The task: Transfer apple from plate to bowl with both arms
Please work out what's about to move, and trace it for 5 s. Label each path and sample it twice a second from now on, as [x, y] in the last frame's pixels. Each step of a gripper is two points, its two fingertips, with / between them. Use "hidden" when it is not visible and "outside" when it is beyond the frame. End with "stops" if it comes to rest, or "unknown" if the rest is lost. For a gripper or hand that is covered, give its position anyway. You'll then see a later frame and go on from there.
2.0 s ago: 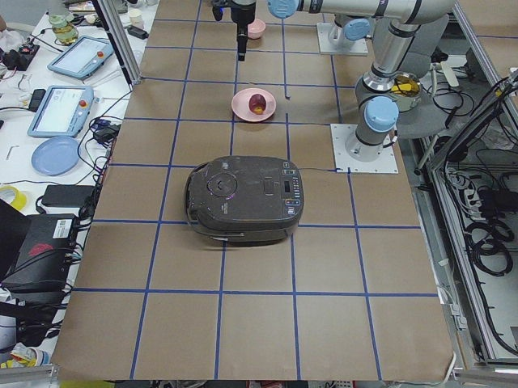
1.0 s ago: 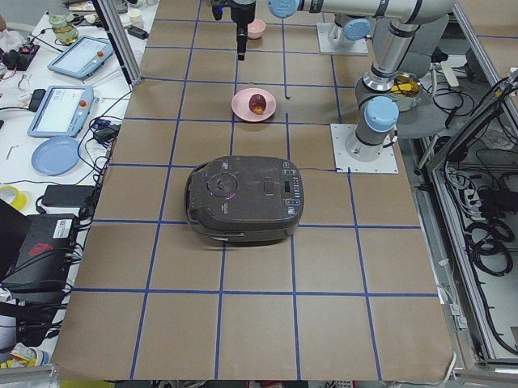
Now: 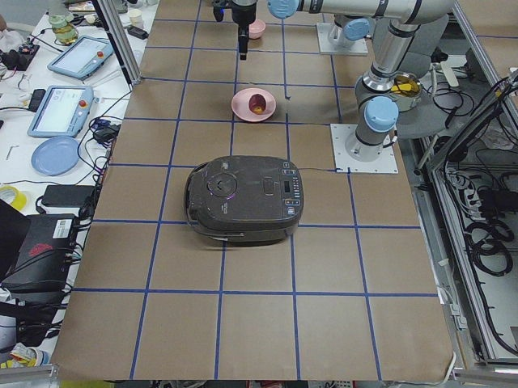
red apple: [257, 103] [257, 103] [257, 104] [260, 104] [263, 104] [265, 104] [266, 102] [262, 95] [257, 88] [254, 71] [252, 58]
small pink bowl: [254, 29] [254, 29] [254, 29] [254, 30] [252, 34] [250, 38] [248, 50] hidden hidden [252, 58] [252, 58]
left gripper: [243, 60]/[243, 54] [244, 81]/[244, 74] [248, 104]/[248, 97] [250, 111]/[251, 103] [254, 111]/[256, 102] [257, 110]/[260, 102] [258, 109]/[262, 102] [254, 102]/[256, 94] [249, 94]/[251, 87] [247, 79]/[250, 72] [245, 63]/[248, 57]
right gripper: outside outside [247, 18]/[246, 14] [251, 26]/[251, 23] [250, 29]/[250, 26] [249, 32]/[249, 30] [249, 44]/[249, 42] [249, 49]/[249, 45] [250, 53]/[250, 49] [249, 43]/[249, 39] [248, 32]/[248, 27]

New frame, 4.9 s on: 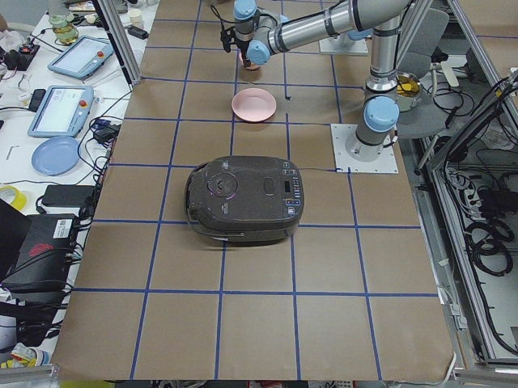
left gripper: [246, 66]/[248, 60] [243, 56]/[247, 49] [245, 61]/[249, 55] [246, 62]/[250, 54] [246, 62]/[249, 54] [240, 74]/[242, 67] [239, 74]/[240, 68] [240, 70]/[241, 64] [241, 66]/[241, 61] stops

